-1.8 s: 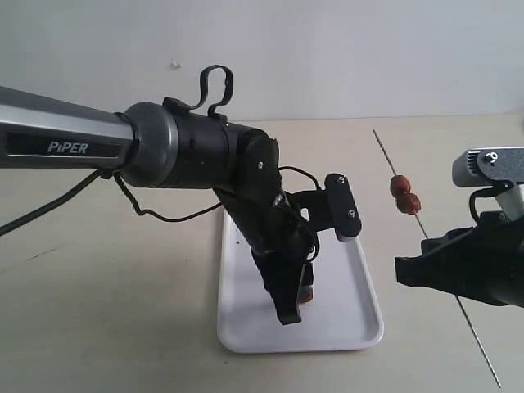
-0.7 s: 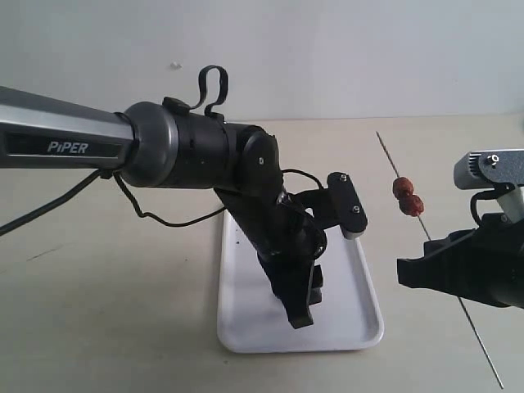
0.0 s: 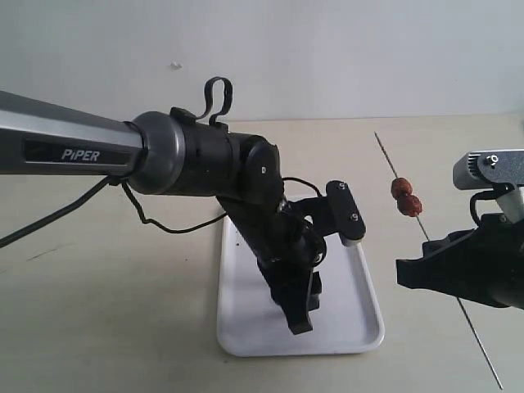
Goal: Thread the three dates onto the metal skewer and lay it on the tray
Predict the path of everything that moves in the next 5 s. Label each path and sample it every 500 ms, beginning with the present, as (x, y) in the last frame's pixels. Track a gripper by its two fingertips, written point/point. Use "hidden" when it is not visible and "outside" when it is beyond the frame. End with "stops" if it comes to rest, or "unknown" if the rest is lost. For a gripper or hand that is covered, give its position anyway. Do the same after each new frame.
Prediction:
thin metal skewer: (439, 260) (439, 260) (438, 260) (437, 260) (437, 260) (437, 260) (413, 269) (387, 290) (381, 282) (380, 266) (381, 263)
red date: (409, 205) (409, 205) (408, 205) (408, 205) (407, 205) (406, 205) (382, 217) (356, 246) (353, 242) (352, 224) (355, 222)
red date: (401, 189) (401, 189) (400, 189) (399, 189) (398, 188) (398, 188) (371, 200) (344, 229) (341, 224) (341, 205) (344, 202)
red date: hidden hidden hidden hidden hidden hidden (293, 180) (298, 151) (300, 131) stops
robot's left gripper: (308, 281)/(314, 310) (307, 277)/(313, 306) (302, 283)/(309, 312) (307, 276)/(315, 305) (305, 279)/(315, 308) (306, 287)/(312, 305) (289, 212)/(304, 218) (297, 145)/(305, 140) (300, 139)/(309, 133) stops
robot's right gripper: (424, 252)/(425, 252) (424, 252)/(425, 252) (423, 252)/(425, 252) (423, 252)/(424, 252) (422, 252)/(424, 252) (422, 252)/(424, 252) (406, 257)/(408, 257) (385, 300)/(386, 300) (374, 296)/(376, 295) (373, 280)/(374, 280) (374, 279)/(375, 279)

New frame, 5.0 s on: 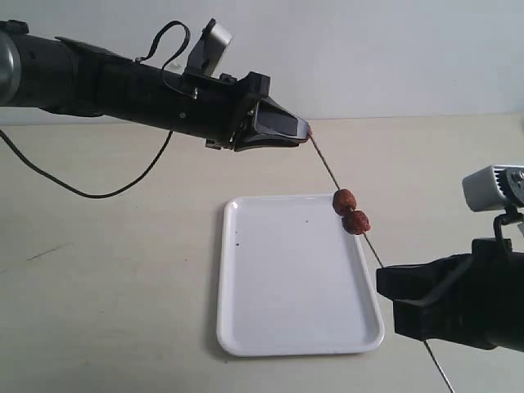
thin metal skewer: (381, 263) (379, 263) (376, 262) (372, 261) (385, 253) (370, 243) (373, 228) (376, 220) (369, 237) (360, 269) (357, 286)
red date: (355, 222) (355, 223) (351, 216) (347, 207) (349, 190) (344, 179) (353, 175) (358, 175) (350, 194) (343, 233) (342, 250)
red date: (344, 202) (344, 203) (341, 197) (338, 188) (339, 172) (336, 161) (346, 158) (350, 157) (342, 177) (336, 217) (337, 237)
red date: (303, 131) (304, 131) (310, 131) (316, 131) (321, 132) (327, 136) (341, 137) (346, 138) (338, 159) (332, 200) (334, 223)
robot's left gripper: (302, 140)/(311, 134) (305, 140)/(313, 134) (314, 143)/(322, 139) (317, 141)/(325, 139) (322, 141)/(330, 139) (328, 141)/(335, 138) (331, 139)/(340, 135) (305, 170)/(314, 170) (262, 229)/(263, 229) (199, 238)/(200, 238) (142, 231)/(143, 231)
robot's right gripper: (374, 279)/(375, 279) (375, 279)/(376, 279) (365, 285)/(366, 285) (358, 268)/(359, 268) (367, 240)/(368, 240) (356, 226)/(358, 226) (352, 216)/(353, 216) (363, 211)/(364, 211) (352, 225)/(353, 226) (339, 260)/(340, 261) (347, 287)/(349, 288)

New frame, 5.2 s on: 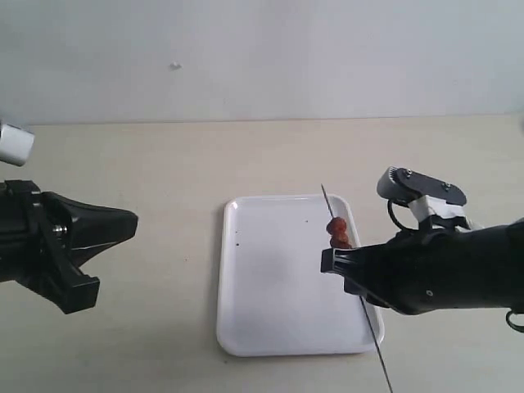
thin metal skewer: (358, 289) (330, 278) (319, 282) (317, 278) (305, 282) stops
red date: (343, 251) (318, 243) hidden hidden (305, 253) stops
red date: (340, 240) (316, 231) (312, 239) (309, 238) hidden hidden hidden (304, 238) stops
red date: (337, 227) (314, 216) (310, 228) (306, 226) hidden hidden hidden (302, 225) stops
robot's left gripper: (135, 224)/(136, 225) (134, 225)/(134, 225) (143, 234)/(144, 235) (144, 235)/(145, 235) (85, 209)/(85, 210) outside outside stops
robot's right gripper: (345, 286)/(347, 287) (321, 273)/(323, 274) (314, 278)/(316, 278) (310, 275)/(327, 276) (272, 232)/(305, 232) (350, 207)/(351, 206) (460, 150)/(460, 150) outside outside outside outside

